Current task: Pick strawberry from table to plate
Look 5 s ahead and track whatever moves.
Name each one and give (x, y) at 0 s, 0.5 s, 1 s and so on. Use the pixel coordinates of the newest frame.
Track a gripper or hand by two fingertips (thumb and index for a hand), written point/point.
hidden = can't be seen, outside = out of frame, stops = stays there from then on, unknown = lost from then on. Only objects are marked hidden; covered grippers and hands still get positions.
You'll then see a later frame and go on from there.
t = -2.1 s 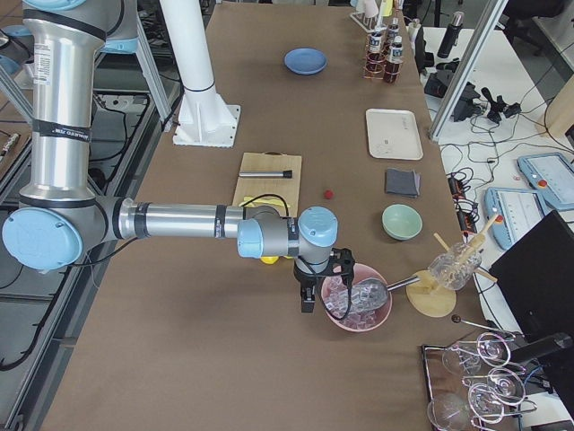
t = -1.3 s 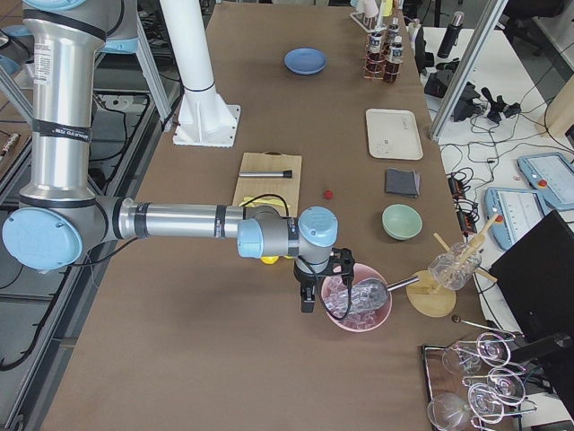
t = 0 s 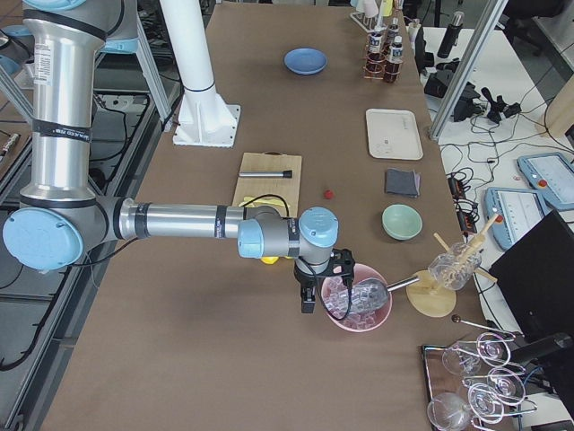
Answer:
blue plate: (305, 61) (305, 61) (305, 61) (305, 61) (305, 61) (305, 61) (305, 61) (305, 62) (311, 72) (321, 87) (329, 101)
left gripper: outside outside outside (327, 23)/(327, 20) (319, 38)/(319, 35) (313, 49)/(313, 46) (311, 54)/(311, 50) (310, 54)/(310, 51) (315, 63)/(315, 60) (324, 76)/(324, 74) (331, 89)/(331, 86)
right gripper: (308, 312)/(308, 301) (321, 295)/(321, 284) (334, 277)/(334, 266) (345, 262)/(344, 252) (342, 263)/(341, 253) stops

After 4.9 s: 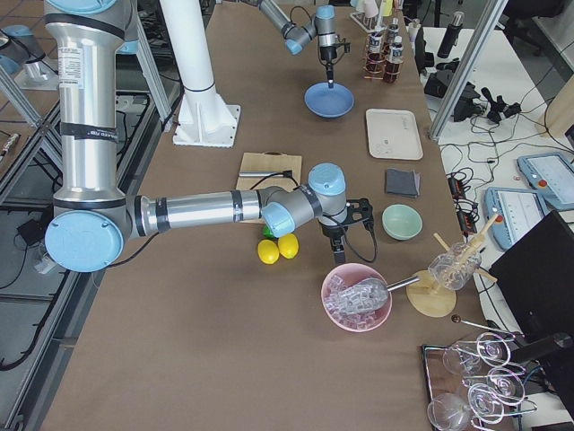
blue plate: (329, 100) (326, 110) (322, 121) (320, 127) stops
red strawberry: hidden hidden hidden hidden (328, 194) (328, 194) (328, 194) (328, 194) (328, 194) (328, 194) (328, 165)
left gripper: (331, 88)/(331, 85) (328, 95)/(328, 92) (326, 103)/(326, 99) (328, 91)/(328, 86) (332, 55)/(332, 51) (334, 17)/(334, 14) outside outside outside outside outside
right gripper: (340, 263)/(339, 253) (341, 261)/(340, 251) (343, 258)/(342, 248) (344, 243)/(343, 234) (343, 218)/(342, 209) (337, 200)/(337, 192) (328, 198)/(329, 190) (326, 197)/(327, 190) (326, 196)/(327, 191) (326, 196)/(327, 191) (326, 167)/(328, 163)

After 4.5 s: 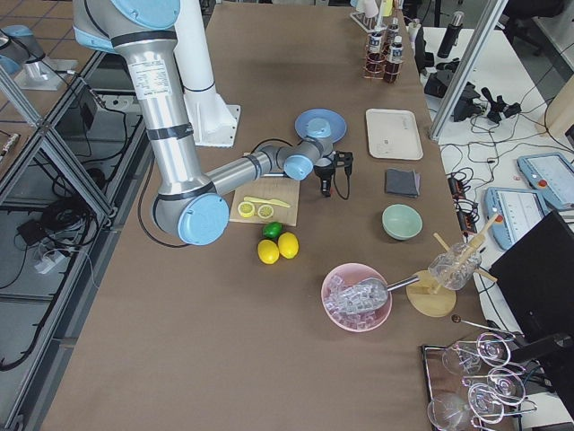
red strawberry: (328, 194) (328, 165) (327, 136) (323, 133) (319, 129) (320, 129) (320, 129) (321, 129) (321, 129) hidden hidden
right gripper: (326, 196)/(327, 191) (326, 167)/(328, 163) (325, 138)/(328, 135) (321, 135)/(325, 131) (317, 132)/(321, 127) (317, 133)/(322, 127) (318, 132)/(323, 126) (320, 130)/(325, 124) (321, 128)/(326, 123) (332, 144)/(336, 138) (349, 176)/(351, 168)
human hand: outside outside outside outside (559, 408)/(541, 412) (552, 410)/(536, 418) (548, 412)/(534, 422) outside outside outside outside

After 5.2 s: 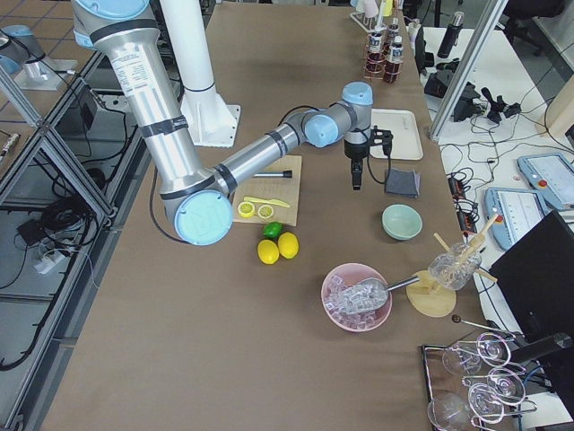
right gripper: (357, 189)/(357, 181) (345, 244)/(347, 235) (333, 286)/(337, 277) (320, 303)/(323, 292) (307, 319)/(310, 308) stops

